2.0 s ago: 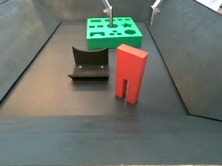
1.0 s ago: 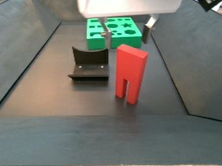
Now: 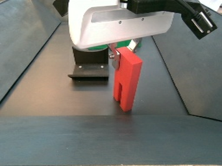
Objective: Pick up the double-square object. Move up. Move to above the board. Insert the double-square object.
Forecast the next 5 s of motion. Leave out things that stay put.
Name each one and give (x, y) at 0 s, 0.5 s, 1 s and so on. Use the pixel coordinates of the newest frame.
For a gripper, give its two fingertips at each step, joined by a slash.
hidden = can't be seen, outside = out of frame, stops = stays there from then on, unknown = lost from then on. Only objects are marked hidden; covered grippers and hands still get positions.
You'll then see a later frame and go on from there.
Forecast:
red double-square peg: (127, 79) (125, 77) (125, 74) (130, 60) (135, 47) (145, 35) (155, 23) (152, 14) (139, 7) (132, 2) hidden
gripper: (115, 67)/(128, 63) (113, 66)/(126, 62) (112, 64)/(125, 60) (112, 47)/(127, 44) (118, 32)/(135, 31) outside outside outside outside outside outside

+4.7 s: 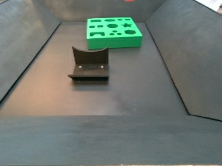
red double-square peg: (130, 1) hidden hidden hidden hidden hidden (102, 0) (100, 2) (99, 4) (96, 5) (94, 7)

